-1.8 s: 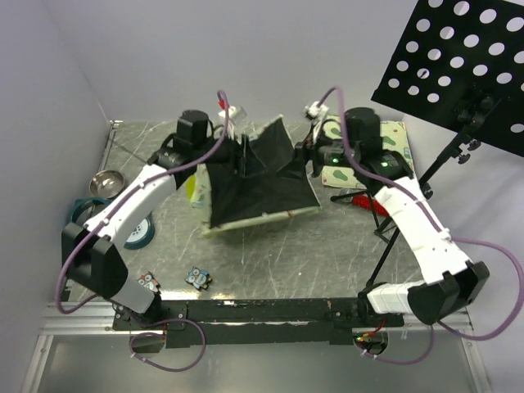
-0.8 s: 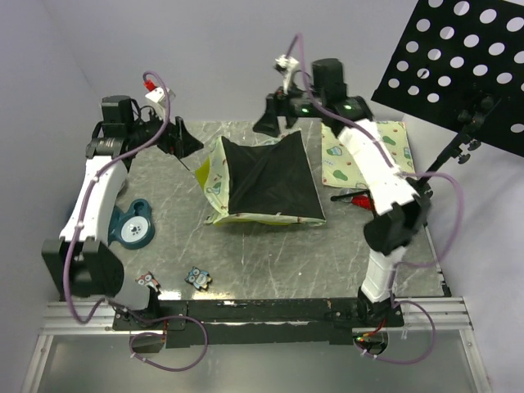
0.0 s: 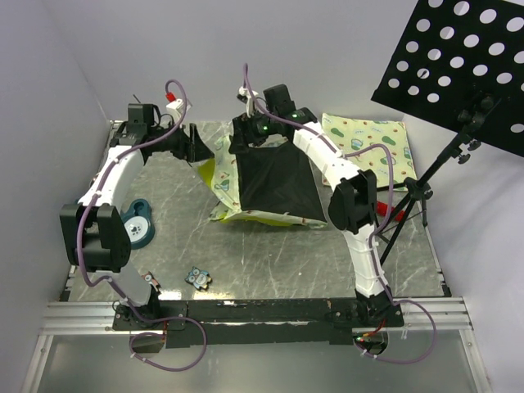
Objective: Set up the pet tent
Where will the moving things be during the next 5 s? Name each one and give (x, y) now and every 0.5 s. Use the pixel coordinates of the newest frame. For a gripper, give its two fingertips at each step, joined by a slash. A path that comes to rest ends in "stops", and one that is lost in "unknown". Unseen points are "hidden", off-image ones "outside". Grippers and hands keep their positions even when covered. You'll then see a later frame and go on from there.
green patterned pet tent: (262, 183) (259, 190) (255, 190) (257, 194) (259, 202) (261, 204) (262, 200) (256, 195) (257, 190) (257, 187) (258, 178)
robot's left gripper: (201, 149)/(214, 155) (193, 132)/(206, 145) (201, 128)/(209, 146) (219, 143)/(220, 147) (223, 149)/(223, 149) (229, 152)/(229, 152) (230, 149)/(230, 149) (217, 118)/(230, 142) (101, 64)/(119, 76) (127, 69)/(147, 97) (146, 56)/(159, 82)
robot's right gripper: (229, 152)/(241, 143) (236, 148)/(236, 148) (235, 141)/(235, 141) (237, 145)/(237, 145) (239, 157)/(244, 137) (237, 153)/(240, 136) (231, 153)/(231, 147) (235, 145)/(235, 145) (242, 134)/(242, 134) stops

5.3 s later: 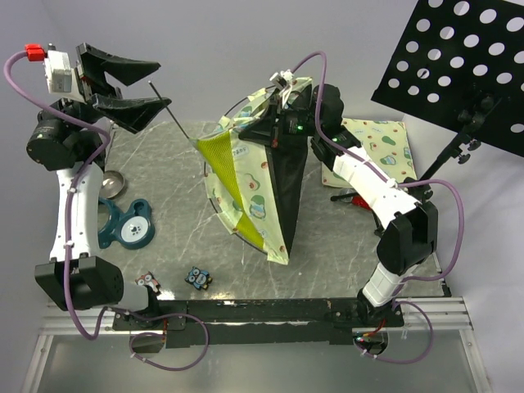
green patterned pet tent: (258, 172) (258, 174) (254, 189) (253, 193) (255, 195) (257, 205) (262, 217) (271, 223) (276, 226) stops
robot's left gripper: (158, 64)/(169, 96) (149, 61)/(164, 92) (139, 70)/(153, 97) (167, 57)/(170, 70) (176, 68)/(176, 68) (211, 100)/(211, 100) (220, 162)/(220, 162) (224, 173)/(224, 173) (229, 180)/(229, 180) stops
robot's right gripper: (238, 135)/(238, 135) (237, 136)/(237, 136) (237, 137)/(237, 137) (238, 143)/(238, 143) (237, 146)/(237, 146) (235, 152)/(235, 152) (232, 155)/(232, 155) (232, 159)/(232, 159) stops

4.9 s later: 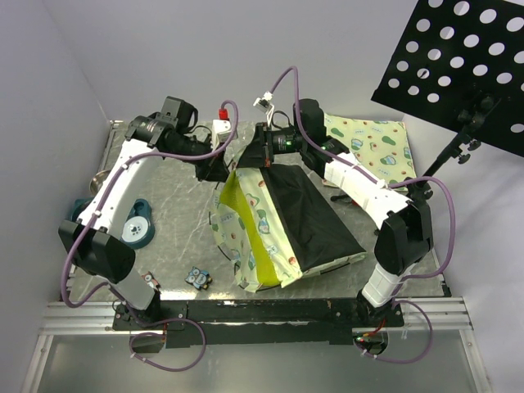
green patterned pet tent: (279, 228) (279, 229) (280, 230) (280, 232) (280, 238) (278, 240) (266, 226) (248, 200) (235, 190) (225, 170) (216, 156)
robot's left gripper: (232, 181)/(232, 181) (233, 183)/(233, 183) (233, 184)/(233, 184) (233, 183)/(233, 183) (236, 183)/(236, 183) (238, 180)/(238, 180) (222, 152)/(230, 172) (177, 136)/(190, 160) (177, 152)/(189, 170) (180, 143)/(180, 143) (160, 137)/(160, 137)
robot's right gripper: (233, 163)/(233, 163) (233, 163)/(233, 163) (233, 163)/(233, 163) (235, 167)/(235, 167) (236, 174)/(236, 174) (237, 175)/(237, 175) (234, 164)/(234, 164) (233, 129)/(233, 129) (229, 122)/(229, 122) (237, 105)/(241, 93) (260, 108)/(278, 94)

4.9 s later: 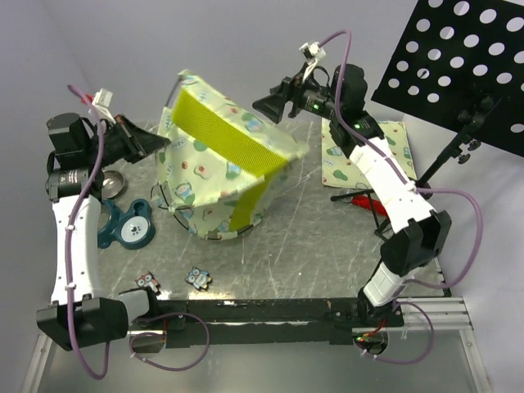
green patterned pet tent: (222, 157) (202, 153) (202, 157) (204, 157) (215, 159) (238, 166) (248, 169) (223, 155) (213, 150) stops
green patterned square mat: (368, 154) (368, 154) (368, 154) (368, 154) (368, 154) (368, 154) (368, 154) (368, 154) (368, 154) (369, 153) (345, 155)
robot's left gripper: (167, 140)/(167, 140) (151, 126)/(151, 125) (132, 131)/(148, 121) (143, 127)/(155, 154) (154, 113)/(160, 137) (229, 131)/(237, 152) (214, 120)/(223, 134) (193, 133)/(193, 133) (177, 127)/(188, 132) (175, 120)/(199, 131) (170, 96)/(197, 109)
robot's right gripper: (253, 103)/(270, 90) (265, 123)/(284, 105) (259, 159)/(272, 143) (257, 161)/(269, 144) (258, 161)/(272, 145) (264, 159)/(278, 144) (268, 162)/(284, 148) (295, 151)/(317, 142) (309, 162)/(324, 156) (321, 167)/(337, 161) (320, 163)/(320, 163)

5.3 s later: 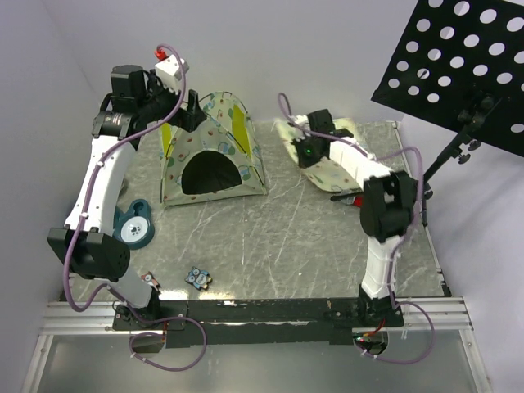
green patterned square mat: (327, 156) (299, 150) (295, 198) (294, 251) (294, 252) (289, 247) (256, 233) (229, 215) (230, 205) (223, 202) (216, 205)
robot's left gripper: (182, 101)/(206, 115) (256, 111)/(261, 145) (179, 131)/(197, 134) (182, 203)/(197, 194) (230, 241)/(244, 232) (246, 234)/(247, 234) (223, 208)/(223, 208) (196, 196)/(196, 196) (215, 176)/(218, 176) (201, 174)/(214, 174) (175, 152)/(197, 153)
robot's right gripper: (300, 165)/(300, 165) (300, 155)/(300, 155) (251, 215)/(253, 210) (282, 200)/(299, 189) (325, 231)/(344, 222) (330, 234)/(331, 233) (283, 213)/(283, 213) (232, 195)/(232, 195) (232, 185)/(232, 185) (231, 189)/(239, 184) (255, 206)/(269, 200)

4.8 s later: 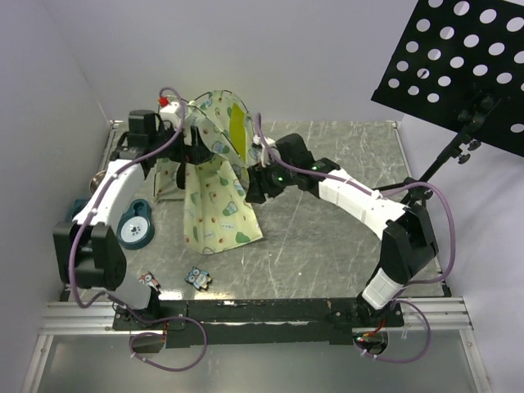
green patterned square mat: (218, 205) (213, 205) (212, 195) (209, 180) (205, 175) (205, 175) (205, 167) stops
robot's left gripper: (190, 150)/(210, 154) (168, 203)/(190, 200) (186, 211)/(186, 211) (184, 159)/(184, 159) (168, 161)/(186, 157) (171, 201)/(183, 197) (186, 172)/(186, 172) (181, 173)/(193, 172) (210, 177)/(222, 183) (227, 166)/(227, 166) (211, 166)/(220, 168)
robot's right gripper: (246, 200)/(258, 192) (255, 225)/(268, 220) (245, 225)/(245, 225) (224, 167)/(224, 167) (240, 176)/(255, 175) (233, 193)/(246, 189) (232, 162)/(232, 162) (239, 175)/(244, 173) (242, 171)/(255, 166) (243, 167)/(243, 167) (242, 165)/(249, 162)

